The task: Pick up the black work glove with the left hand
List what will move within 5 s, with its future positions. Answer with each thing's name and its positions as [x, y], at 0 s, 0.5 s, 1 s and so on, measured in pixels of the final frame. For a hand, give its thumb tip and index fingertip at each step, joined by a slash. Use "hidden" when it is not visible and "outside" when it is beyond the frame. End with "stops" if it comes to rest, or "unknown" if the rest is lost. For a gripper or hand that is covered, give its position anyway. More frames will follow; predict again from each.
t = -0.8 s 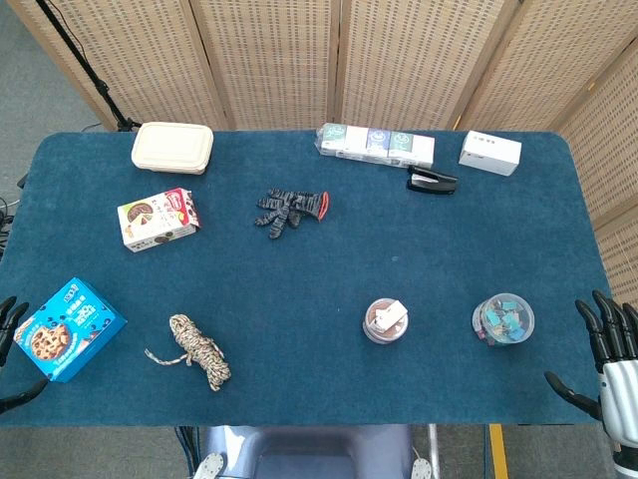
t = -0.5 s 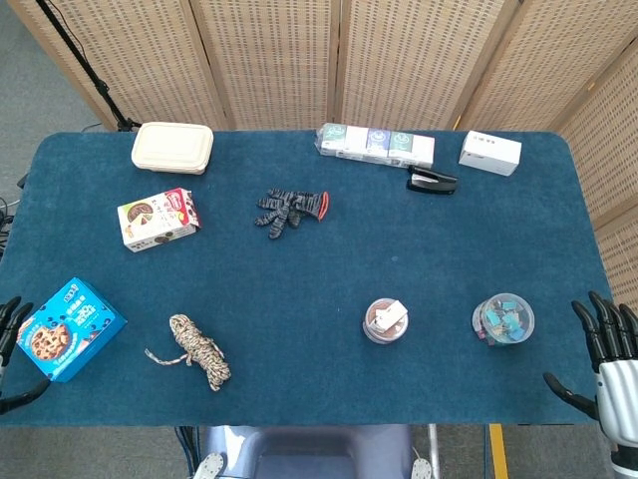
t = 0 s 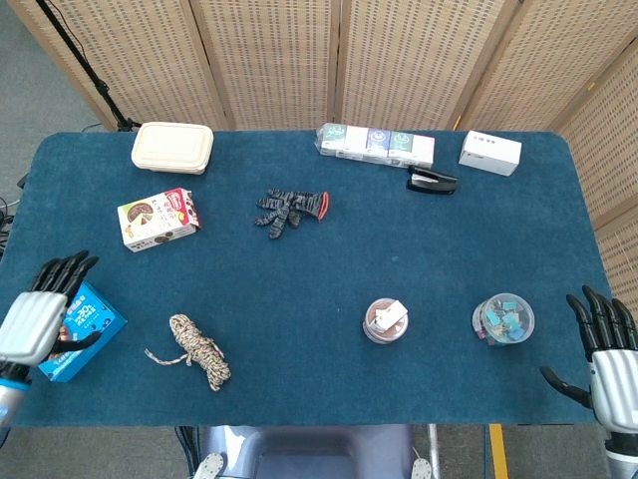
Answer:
black work glove with red cuff: [292, 209] [292, 209] [292, 209] [290, 217] [286, 227] [276, 238] [276, 238] [276, 237] [278, 236] [273, 233] [289, 237]
left robot hand: [100, 334]/[99, 257] [193, 260]/[209, 190] [250, 253]/[272, 194] [252, 276]/[280, 220] [244, 297]/[278, 243] [206, 299]/[243, 239] [253, 273]/[281, 215] [261, 267]/[282, 208] [263, 255]/[273, 224] [257, 249]/[267, 222] [267, 251]/[285, 224]
right robot hand: [541, 368]/[567, 295] [556, 355]/[587, 283] [572, 349]/[606, 279] [574, 348]/[609, 279] [575, 348]/[611, 279] [571, 350]/[608, 279] [582, 348]/[622, 278] [583, 347]/[623, 277] [579, 349]/[617, 279] [566, 353]/[597, 282] [511, 338]/[518, 264]

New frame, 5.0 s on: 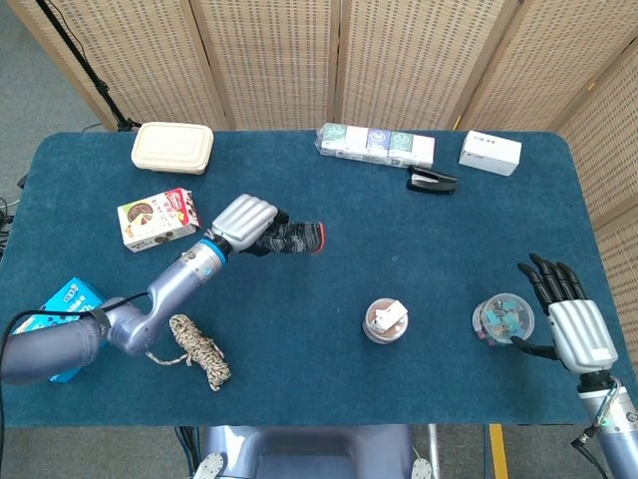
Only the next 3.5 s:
black work glove with red cuff: [289, 237] [308, 247] [319, 260] [334, 269] [340, 271] [345, 272] stops
left robot hand: [267, 251]/[285, 224] [281, 261]/[299, 230] [293, 273]/[311, 243] [308, 282]/[325, 252] [317, 283]/[332, 254] [323, 284]/[338, 255] stops
right robot hand: [511, 338]/[518, 264] [464, 351]/[453, 276] [422, 355]/[402, 285] [393, 357]/[369, 290] [384, 354]/[363, 287] stops

